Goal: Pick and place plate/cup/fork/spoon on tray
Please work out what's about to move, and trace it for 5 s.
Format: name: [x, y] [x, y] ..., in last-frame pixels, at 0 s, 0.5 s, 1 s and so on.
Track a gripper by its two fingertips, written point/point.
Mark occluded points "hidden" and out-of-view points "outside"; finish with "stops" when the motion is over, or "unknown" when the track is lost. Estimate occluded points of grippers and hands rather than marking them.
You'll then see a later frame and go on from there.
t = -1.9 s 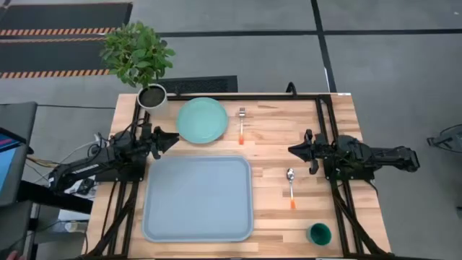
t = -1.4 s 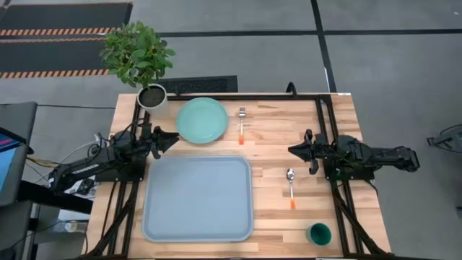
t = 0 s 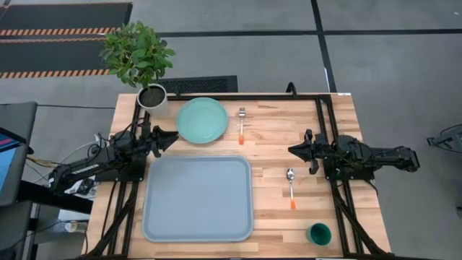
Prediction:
dark green cup: [318, 234] [318, 234] [318, 234] [318, 234] [318, 234] [318, 234] [318, 234] [318, 234] [318, 234] [316, 229] [312, 223]
robot's left gripper: [178, 131]/[179, 135] [173, 123]/[175, 126] [174, 124]/[174, 124] [171, 120]/[171, 119] [169, 118]/[167, 116] [168, 116]/[165, 115] [174, 128]/[174, 127] stops
robot's right gripper: [288, 150]/[288, 148] [289, 144]/[289, 143] [290, 139]/[290, 138] [291, 137]/[290, 136] [306, 118]/[305, 117] [292, 137]/[293, 135] [312, 174]/[314, 173] [330, 204]/[334, 199] [320, 225]/[327, 216] [326, 230]/[331, 222] [327, 227]/[327, 226]

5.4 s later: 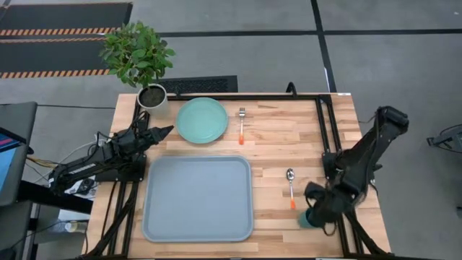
dark green cup: [310, 218] [292, 184] [275, 149] [255, 142] [247, 140] [236, 137] [236, 141] stops
robot's left gripper: [172, 128]/[174, 127] [172, 128]/[174, 127] [174, 130]/[175, 128] [174, 130]/[175, 129] [174, 130]/[175, 128] [173, 129]/[175, 128] [173, 129]/[174, 127] [173, 129]/[174, 127] [175, 131]/[176, 130] [183, 117]/[182, 116] [222, 125]/[227, 128]
robot's right gripper: [316, 211]/[316, 210] [299, 169]/[299, 169] [278, 143]/[278, 143] [257, 135]/[257, 134] [251, 134]/[251, 134] [238, 130]/[238, 129] [238, 135]/[238, 134] [235, 138]/[236, 133] [230, 136]/[232, 126] [250, 120]/[252, 109] [274, 107]/[279, 96]

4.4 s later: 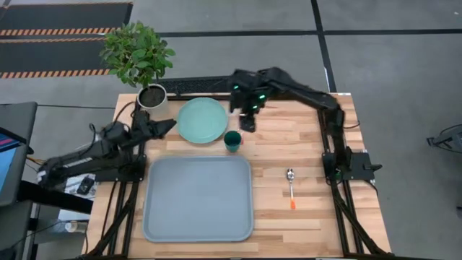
dark green cup: [232, 142] [232, 142] [231, 142] [230, 142] [230, 142] [231, 142] [232, 141] [234, 140] [232, 153] [232, 157] [232, 161]
robot's left gripper: [177, 121]/[175, 119] [216, 122]/[221, 124] [227, 133]/[234, 137] [230, 132]/[234, 135] [230, 128]/[234, 132] [222, 126]/[230, 135] [224, 133]/[227, 135] [231, 127]/[231, 127] [231, 146]/[231, 146] [230, 155]/[230, 155] [229, 159]/[229, 159]
robot's right gripper: [242, 124]/[244, 113] [270, 109]/[274, 98] [281, 105]/[285, 94] [278, 109]/[282, 97] [278, 109]/[282, 97] [278, 109]/[282, 98] [278, 109]/[282, 97] [278, 109]/[282, 97] [277, 111]/[280, 99] [277, 115]/[279, 103] [277, 116]/[279, 103]

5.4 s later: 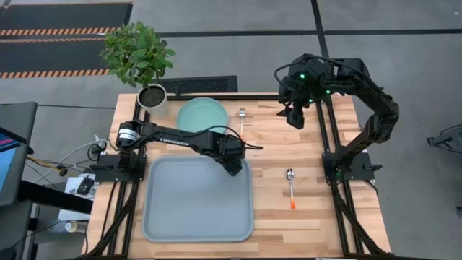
mint green plate: [202, 120] [202, 120] [202, 120] [202, 120] [202, 120] [202, 120] [202, 120] [204, 121] [212, 122] [222, 111] [227, 103]
robot's left gripper: [228, 158]/[228, 158] [228, 155]/[230, 157] [229, 150]/[236, 157] [226, 143]/[234, 150] [192, 125]/[202, 130] [175, 124]/[185, 126] [174, 126]/[184, 125] [180, 131]/[185, 131] [188, 126]/[188, 126] [199, 107]/[199, 107] [209, 90]/[209, 90]

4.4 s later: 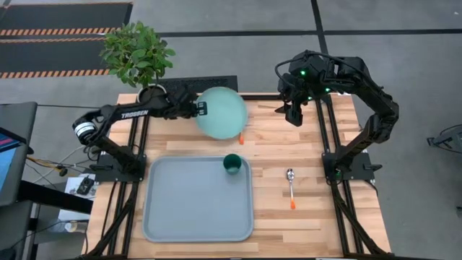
mint green plate: [221, 113] [226, 105] [225, 115] [214, 153] [203, 191] [207, 206] [218, 210] [223, 211] [222, 207] stops
robot's left gripper: [198, 111]/[198, 111] [209, 92]/[209, 92] [193, 109]/[193, 109] [169, 156]/[169, 156] [174, 184]/[174, 184] [187, 191]/[187, 191] [200, 200]/[200, 200] [201, 194]/[201, 194] [199, 193]/[201, 193] [199, 195]/[205, 197] [195, 193]/[203, 195]

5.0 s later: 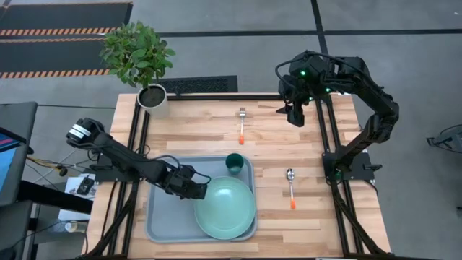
fork with orange handle: [242, 126] [242, 126] [242, 126] [242, 126] [242, 126] [242, 126] [245, 127] [248, 115] [248, 114] [248, 128] [243, 132]
robot's left gripper: [195, 193]/[203, 195] [189, 180]/[197, 180] [187, 159]/[193, 159] [175, 151]/[182, 151] [173, 150]/[180, 151] [173, 150]/[180, 151] [172, 148]/[179, 149] [179, 142]/[186, 143] [198, 105]/[201, 112] [209, 103]/[212, 114] [214, 111]/[216, 123]
robot's right gripper: [276, 113]/[277, 99] [273, 111]/[275, 98] [247, 108]/[253, 99] [240, 116]/[247, 109] [238, 119]/[246, 113] [237, 127]/[246, 122] [244, 126]/[246, 125] [243, 115]/[243, 115] [251, 110]/[251, 110] [243, 129]/[244, 128] [238, 131]/[238, 130]

